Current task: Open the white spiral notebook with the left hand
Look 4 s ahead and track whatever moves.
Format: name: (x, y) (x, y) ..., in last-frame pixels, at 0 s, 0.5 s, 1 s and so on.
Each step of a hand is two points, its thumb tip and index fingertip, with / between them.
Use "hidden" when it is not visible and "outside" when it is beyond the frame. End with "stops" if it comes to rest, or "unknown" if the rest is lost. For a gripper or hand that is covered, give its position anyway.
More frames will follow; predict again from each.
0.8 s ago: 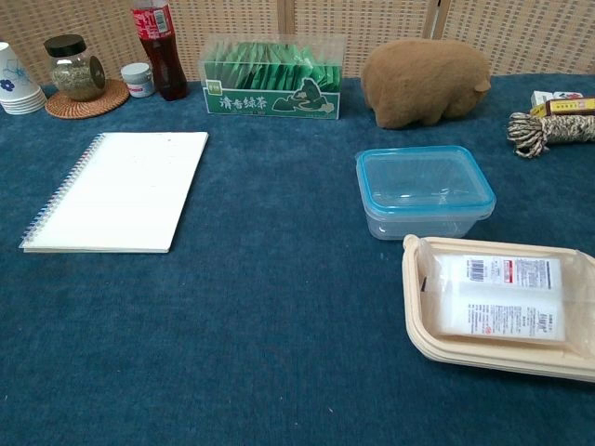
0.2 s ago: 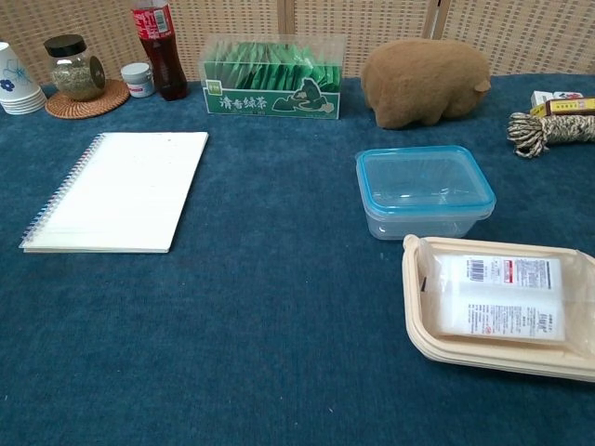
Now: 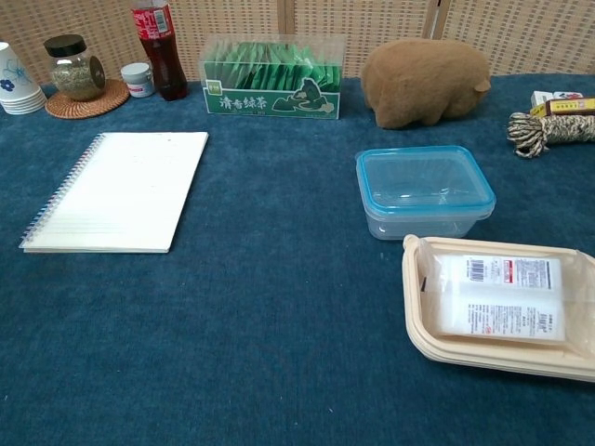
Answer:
white spiral notebook: (123, 192) (123, 192) (123, 192) (123, 190) (122, 186) (116, 177) (104, 179) (91, 181) (91, 181)
left robot hand: outside (54, 255)/(94, 169) (114, 259)/(147, 182) (133, 252)/(160, 178) (141, 238)/(161, 167) (104, 196)/(117, 129) (55, 171)/(58, 99) outside outside

